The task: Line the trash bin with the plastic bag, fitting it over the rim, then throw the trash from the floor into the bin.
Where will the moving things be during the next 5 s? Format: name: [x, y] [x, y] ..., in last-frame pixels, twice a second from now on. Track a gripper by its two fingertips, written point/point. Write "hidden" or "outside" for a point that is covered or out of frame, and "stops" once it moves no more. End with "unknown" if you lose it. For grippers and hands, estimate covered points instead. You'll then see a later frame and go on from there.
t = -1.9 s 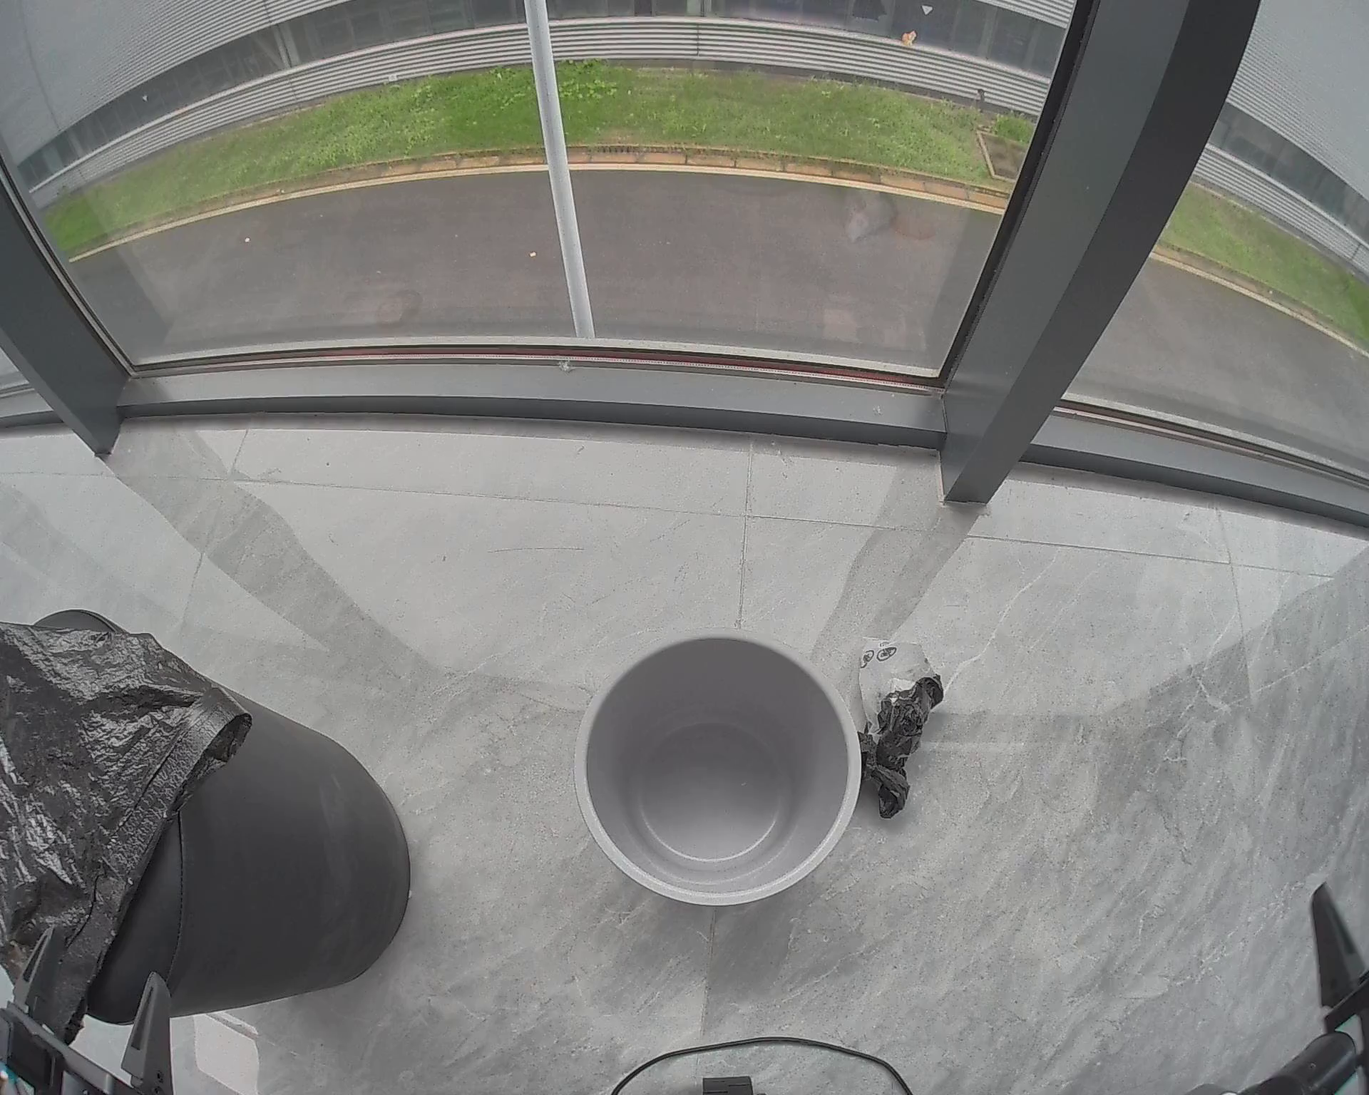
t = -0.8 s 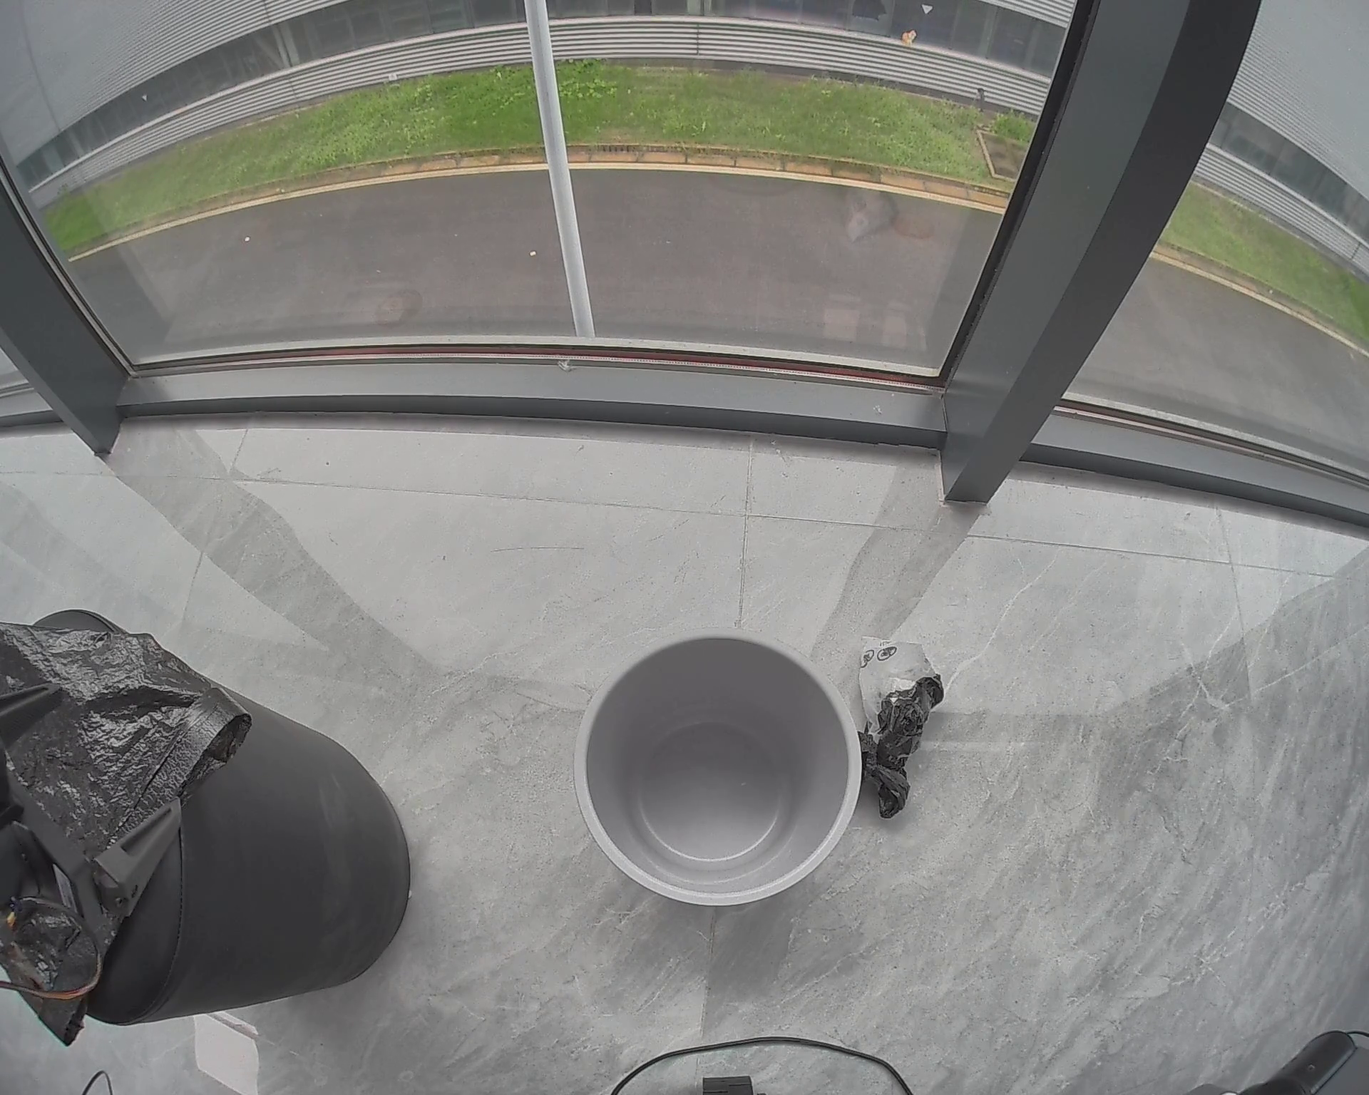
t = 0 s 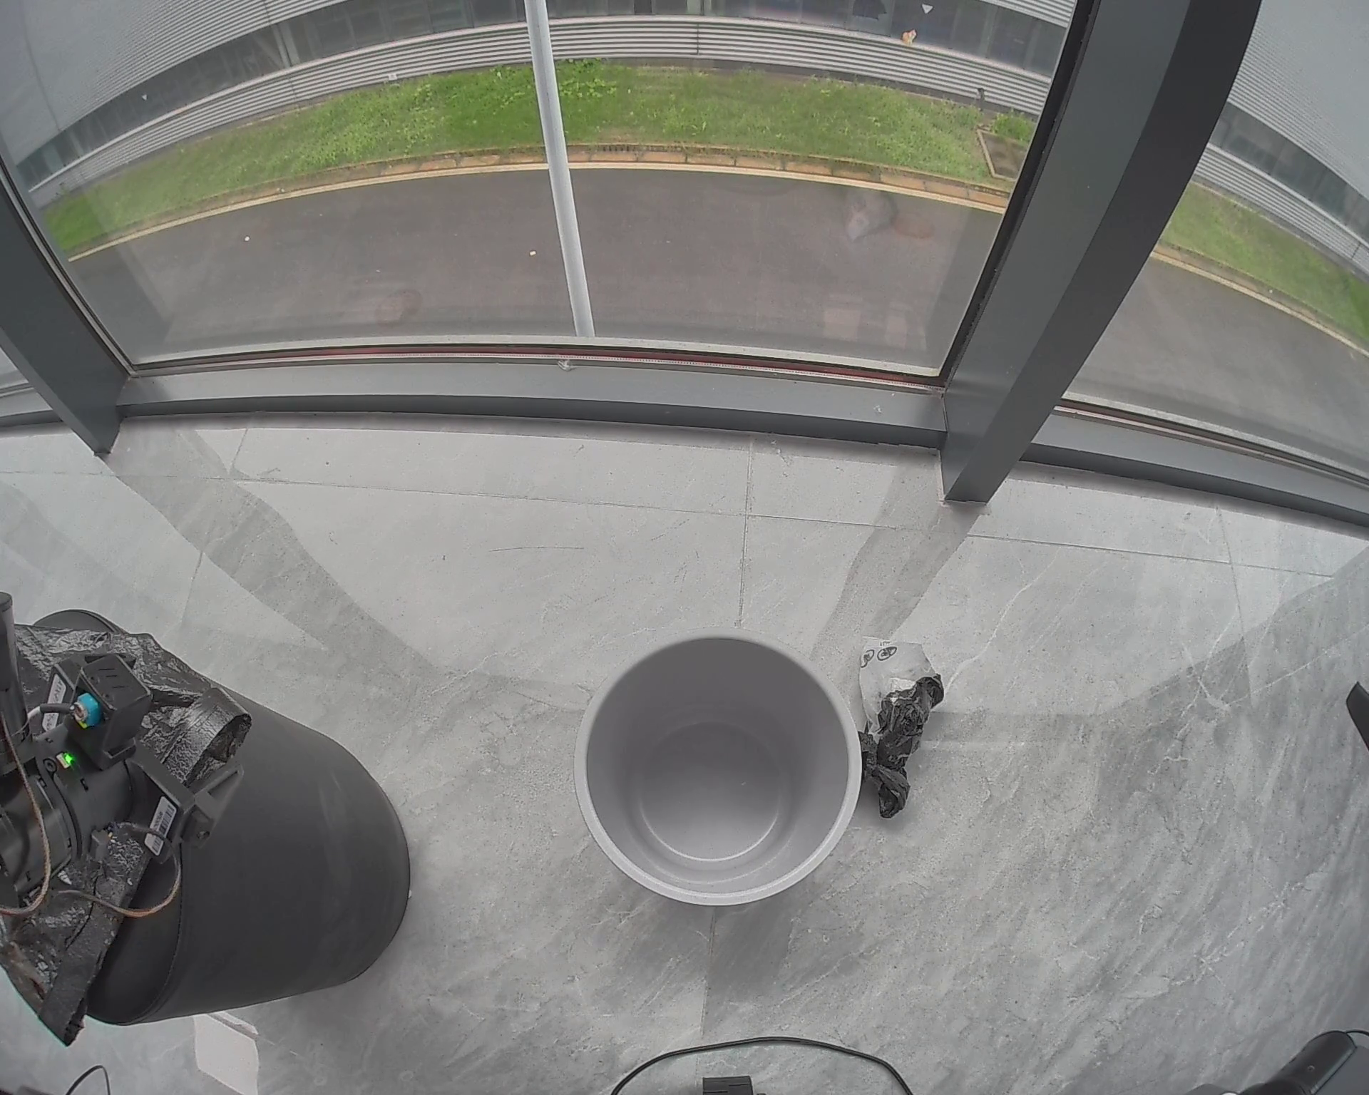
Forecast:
black plastic bag: [90, 796] [90, 796] [90, 796] [86, 796] [112, 742] [268, 516] [423, 402] [430, 382] [447, 376] stops
robot's left gripper: [139, 668]/[238, 770] [144, 645]/[240, 742] [142, 637]/[238, 731] [180, 678]/[184, 682] [172, 544]/[177, 545] [252, 240]/[256, 235] [354, 111]/[357, 102] [417, 63]/[419, 52] [437, 77]/[440, 65] stops
robot's right gripper: [1361, 690]/outside [1356, 708]/outside [1356, 713]/outside [1360, 711]/outside outside [1281, 398]/[1317, 429] [897, 536]/[1016, 512] [648, 687]/[802, 632] [570, 687]/[725, 640] [578, 615]/[728, 589] [571, 627]/[718, 600]

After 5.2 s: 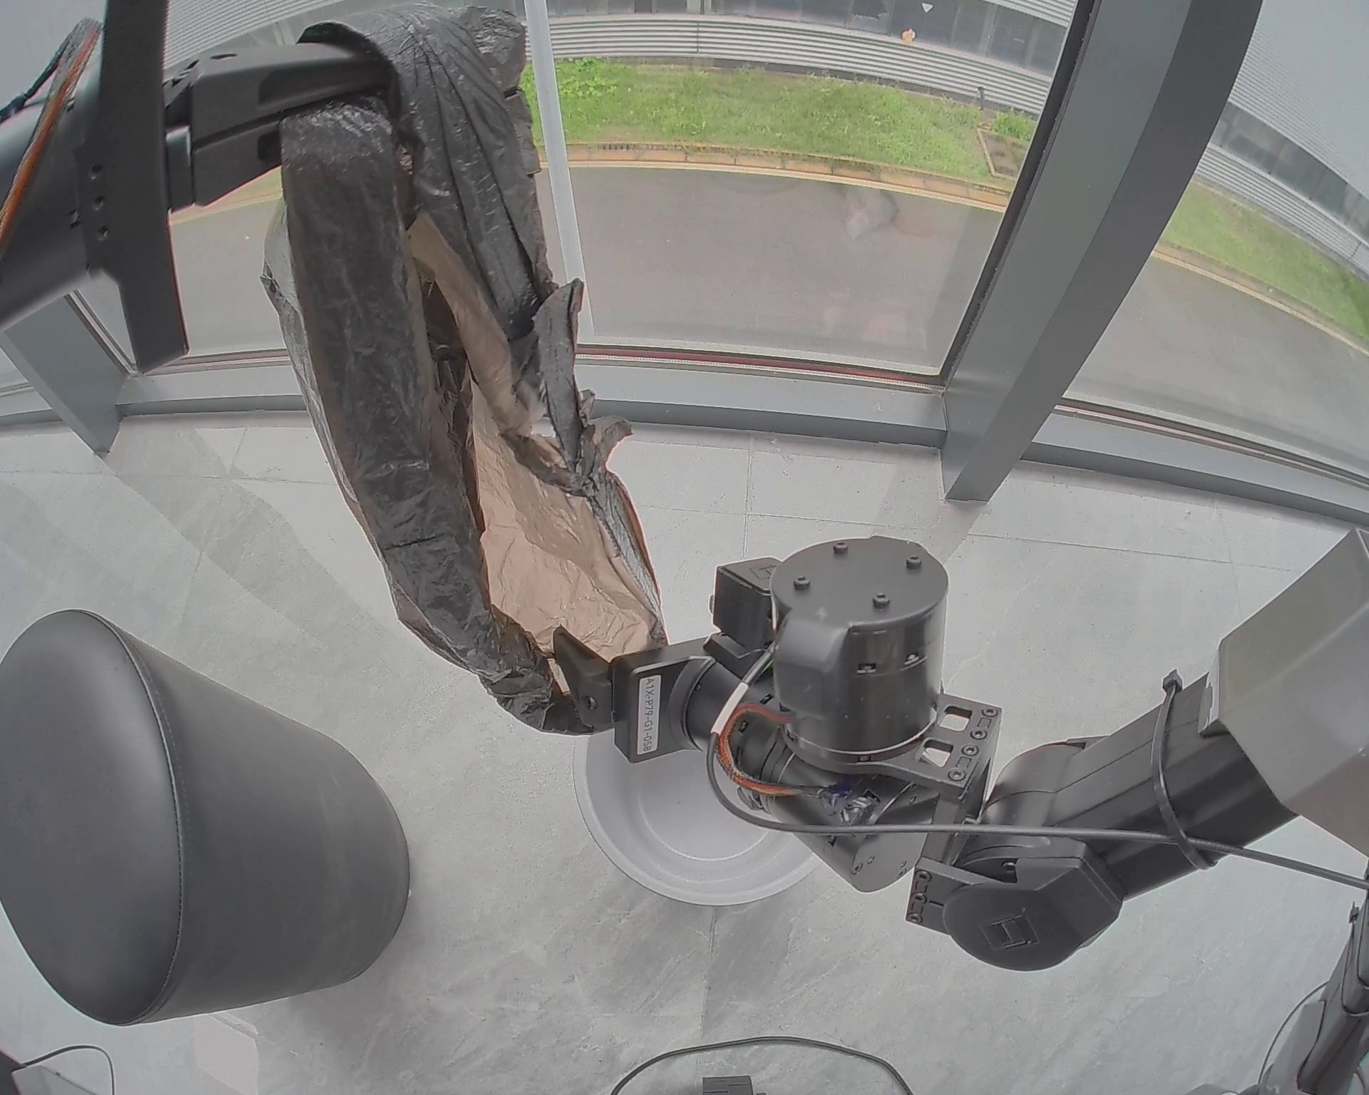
black plastic bag: [449, 385] [443, 391] [466, 438] [605, 623] [719, 761] [732, 796] [717, 773] [704, 764] [688, 768] [691, 788] [713, 813]
robot's left gripper: [444, 71]/[447, 58] [448, 80]/[450, 68] [450, 145]/[452, 133] [488, 392]/[490, 383] [535, 647]/[536, 641] [574, 743]/[576, 739] [593, 707]/[595, 703] [598, 689]/[600, 686] [579, 683]/[581, 679] [584, 721]/[586, 718] [607, 774]/[609, 770]
robot's right gripper: [565, 634]/[711, 606] [567, 642]/[694, 617] [645, 640]/[650, 639] [813, 665]/[818, 662] [948, 721]/[950, 718] [849, 740]/[852, 738] [825, 715]/[829, 714] [789, 689]/[791, 688] [764, 747]/[767, 745] [783, 792]/[785, 791] [812, 816]/[815, 815]

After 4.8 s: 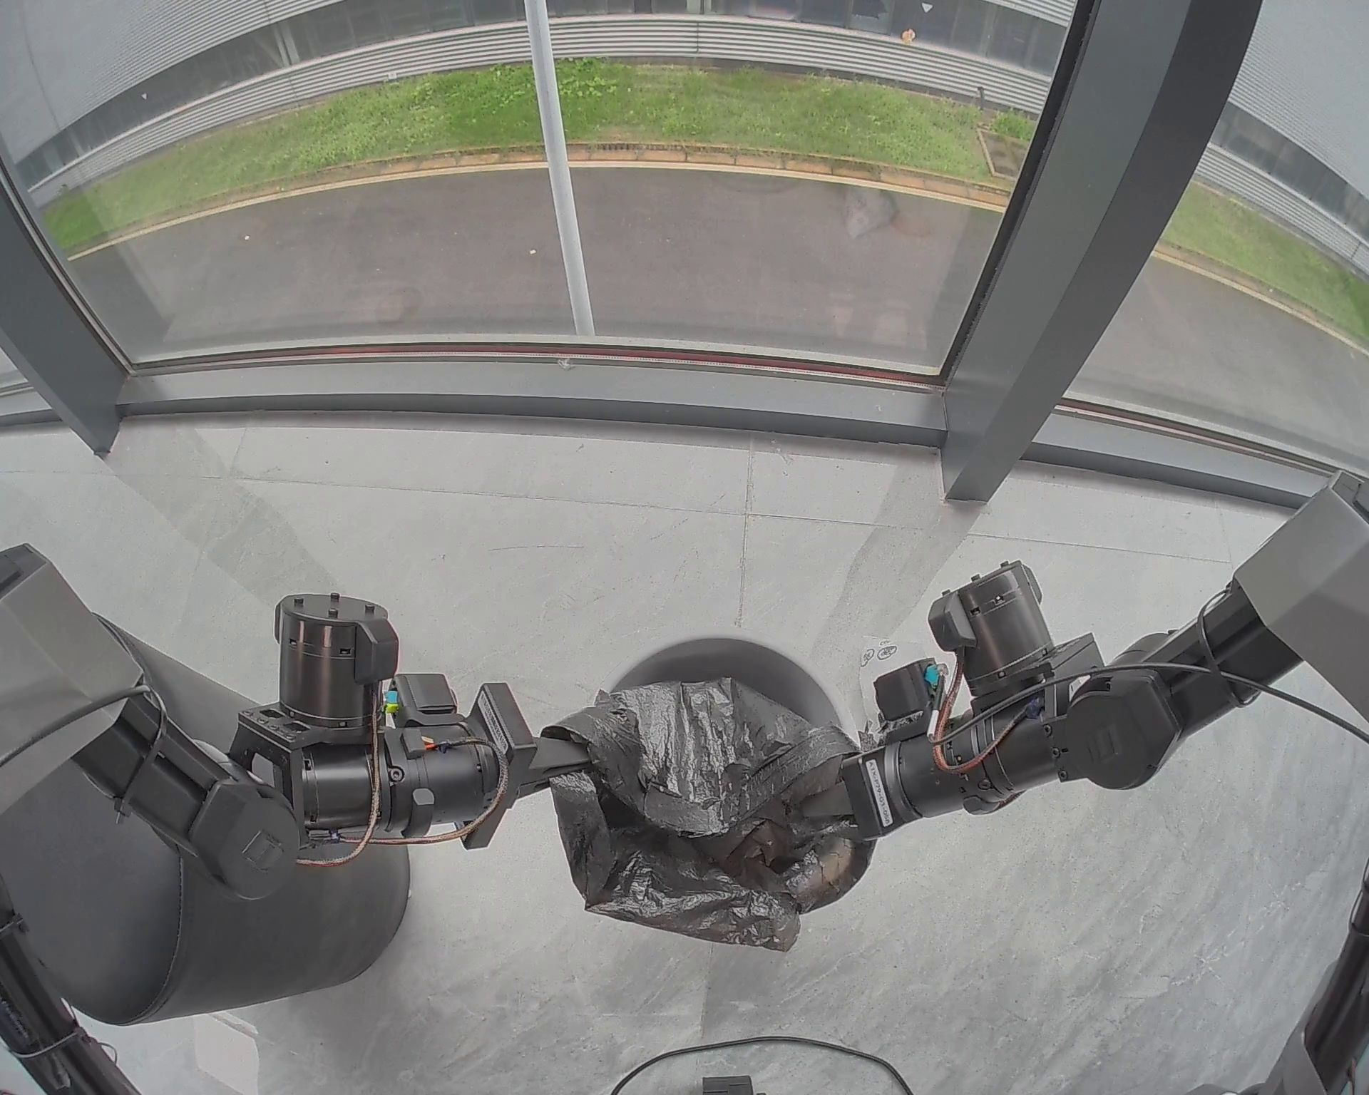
black plastic bag: [708, 808] [721, 819] [717, 812] [717, 798] [734, 791] [751, 796] [735, 799] [719, 803] [711, 805] stops
grey trash bin: [732, 772] [734, 772] [728, 772] [732, 772] [753, 772] [800, 764] [764, 774] [729, 785] [713, 790] stops
robot's left gripper: [600, 763]/[602, 760] [613, 794]/[615, 791] [605, 791]/[607, 787] [583, 743]/[585, 740] [593, 733]/[594, 730] [597, 748]/[599, 744] [602, 746]/[604, 743] [605, 742]/[607, 738] stops
robot's right gripper: [807, 808]/[810, 807] [819, 826]/[822, 825] [823, 787]/[825, 786] [843, 759]/[846, 759] [852, 740]/[855, 739] [827, 748]/[890, 732] [823, 697]/[907, 679] [807, 701]/[892, 667] [693, 721]/[778, 668] [684, 755]/[765, 704] [690, 778]/[770, 724]

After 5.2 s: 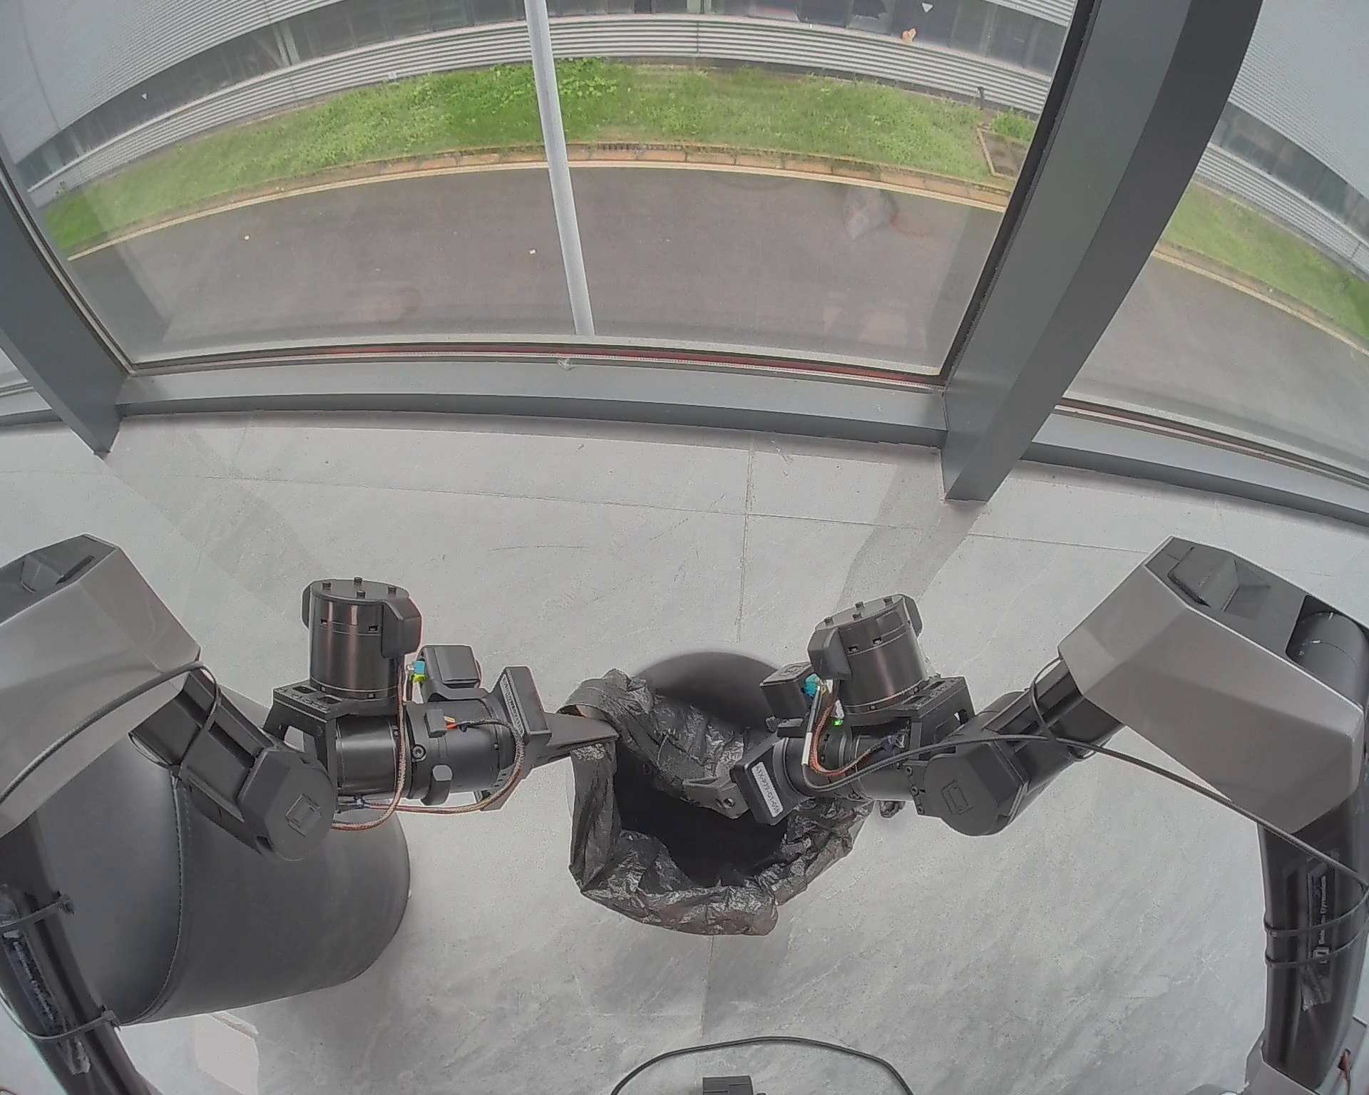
black plastic bag: [706, 808] [706, 808] [706, 808] [706, 808] [706, 808] [706, 808] [706, 808] [707, 804] [710, 793] [708, 778] [706, 764]
robot's left gripper: [613, 737]/[616, 734] [613, 738]/[615, 736] [614, 739]/[617, 737] [615, 740]/[617, 737] [616, 740]/[619, 738] [617, 740]/[619, 738] [619, 741]/[621, 739] [618, 740]/[620, 738] [608, 733]/[610, 730] [619, 717]/[621, 715] [601, 682]/[603, 679]
robot's right gripper: [693, 785]/[771, 727] [692, 796]/[766, 729] [687, 776]/[756, 697] [697, 781]/[768, 698] [715, 802]/[785, 716] [701, 808]/[769, 727] [725, 772]/[742, 752] [735, 742]/[739, 739] [764, 694]/[767, 690] [781, 649]/[785, 646] [782, 617]/[785, 615]

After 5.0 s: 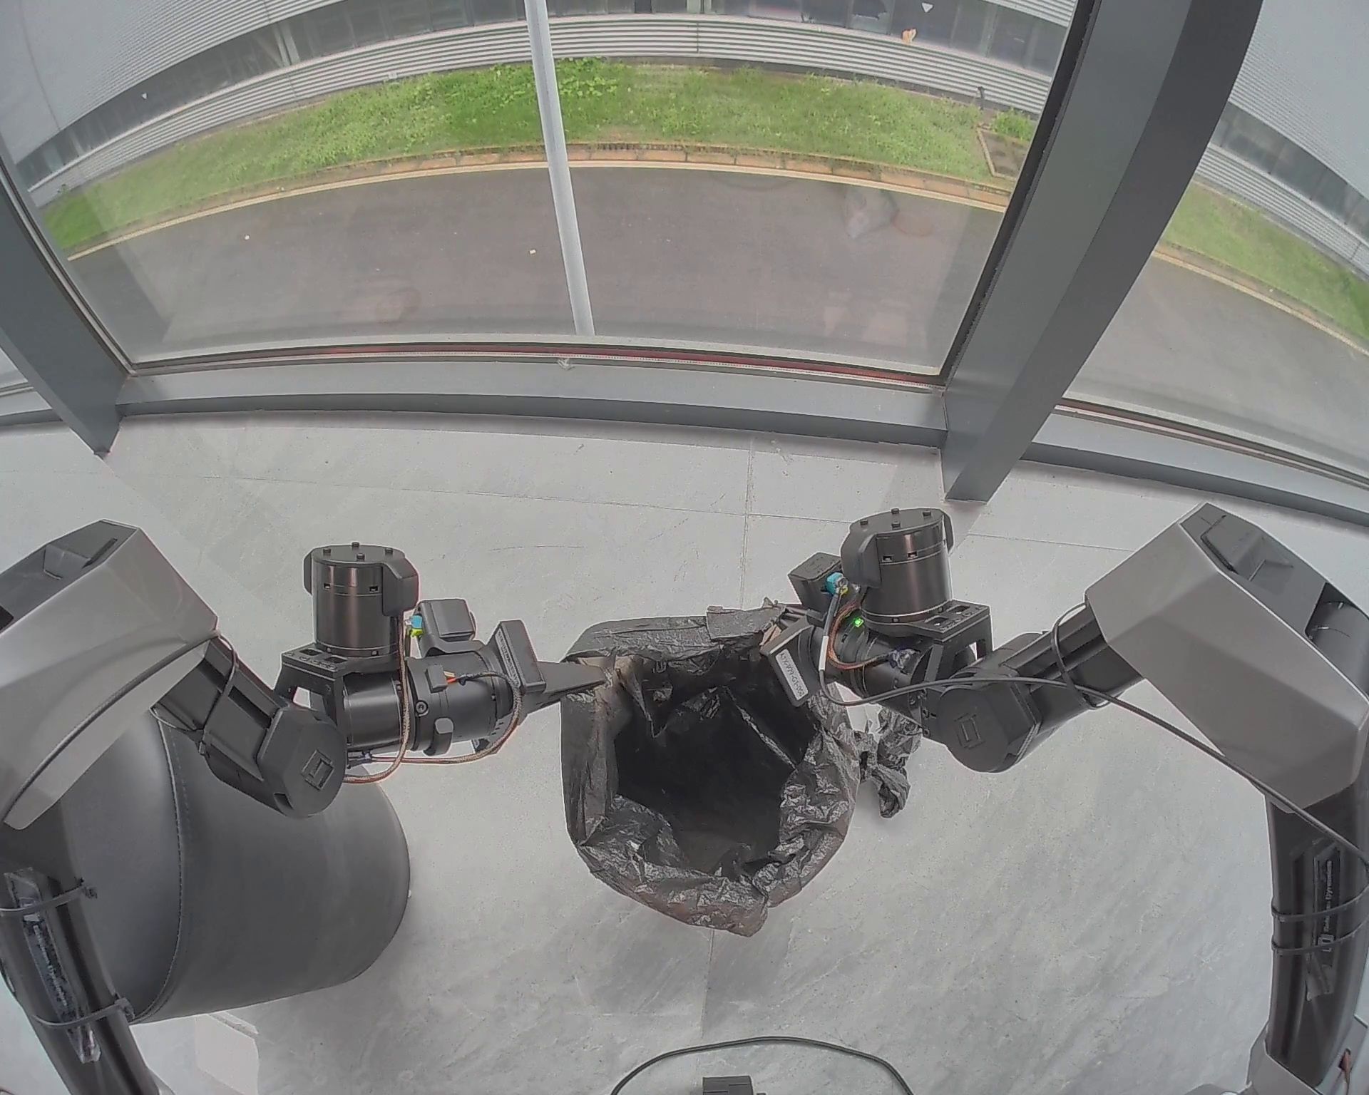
robot's left gripper: [601, 682]/[603, 679] [603, 683]/[605, 680] [582, 712]/[628, 671] [552, 731]/[609, 694] [550, 754]/[607, 719] [550, 765]/[608, 730] [545, 763]/[604, 728] [536, 748]/[597, 711] [512, 716]/[576, 678] [520, 708]/[587, 671] [519, 694]/[585, 655]
robot's right gripper: [782, 617]/[785, 615] [787, 611]/[791, 608] [786, 607]/[790, 605] [786, 594]/[790, 592] [785, 611]/[788, 609] [794, 621]/[797, 619] [778, 623]/[815, 602] [751, 611]/[844, 562] [759, 609]/[854, 557] [748, 650]/[843, 603] [748, 648]/[846, 601]

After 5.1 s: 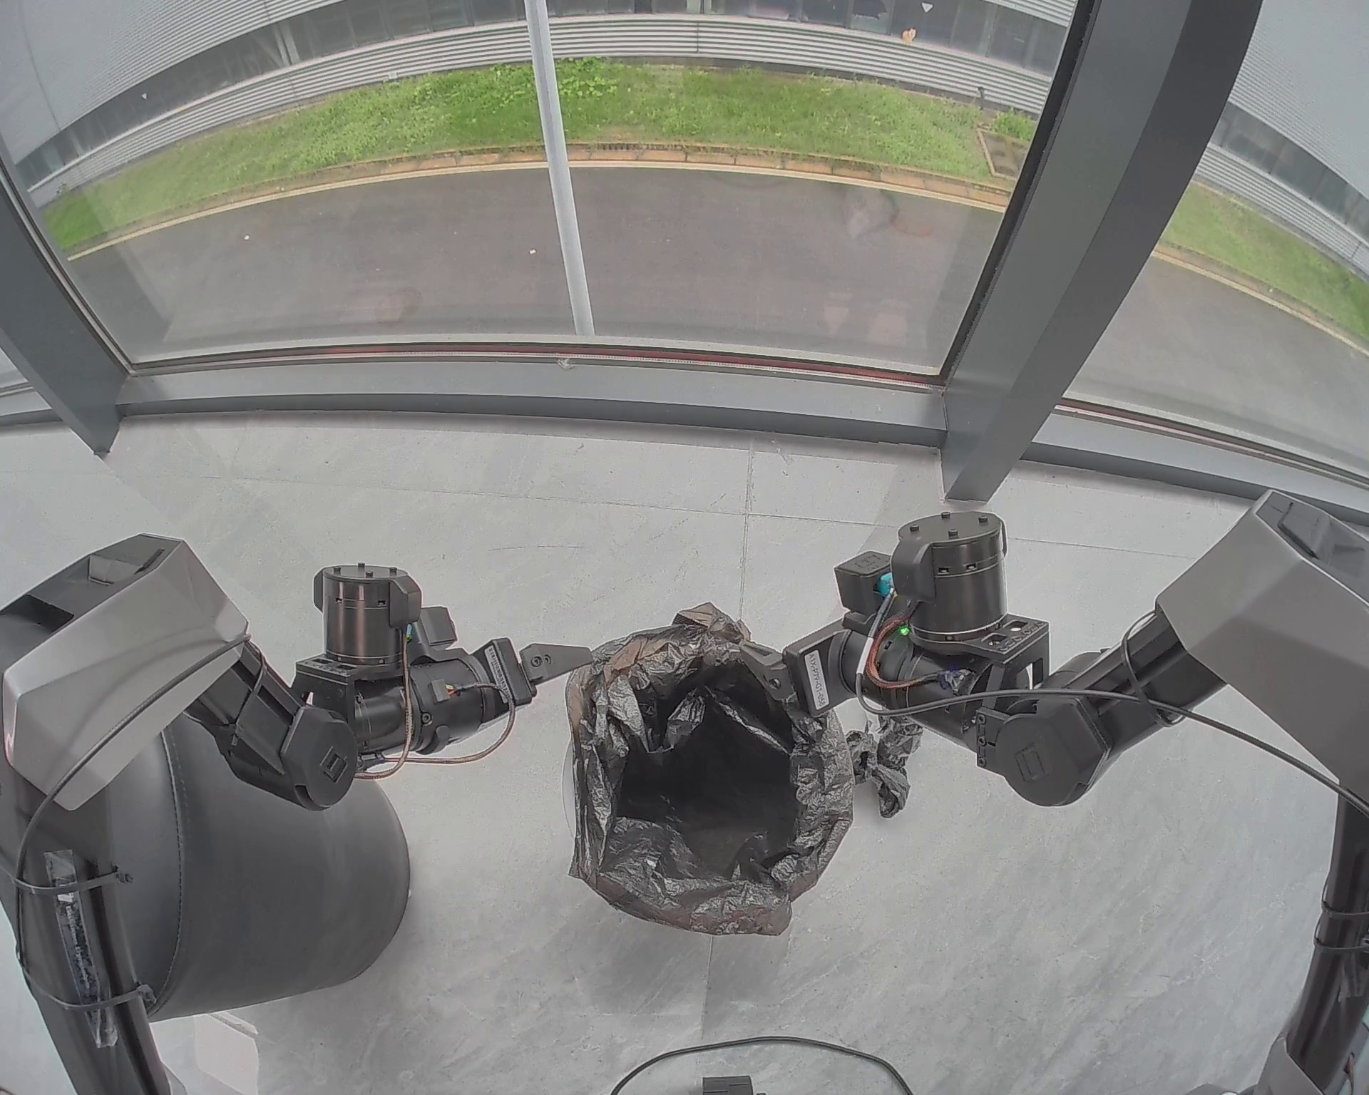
robot's left gripper: [524, 698]/[590, 660] [529, 716]/[596, 679] [523, 737]/[588, 701] [504, 735]/[573, 696] [427, 688]/[501, 648] [417, 685]/[491, 648] [418, 698]/[493, 663] [425, 711]/[499, 677] [428, 709]/[501, 676] [432, 720]/[505, 688] [435, 727]/[508, 696]
robot's right gripper: [749, 647]/[848, 600] [753, 654]/[852, 606] [759, 659]/[857, 611] [773, 650]/[874, 604] [852, 622]/[950, 621] [858, 651]/[951, 678] [900, 785]/[984, 799] [895, 847]/[982, 842] [869, 790]/[953, 785] [856, 727]/[934, 704] [856, 737]/[931, 708]

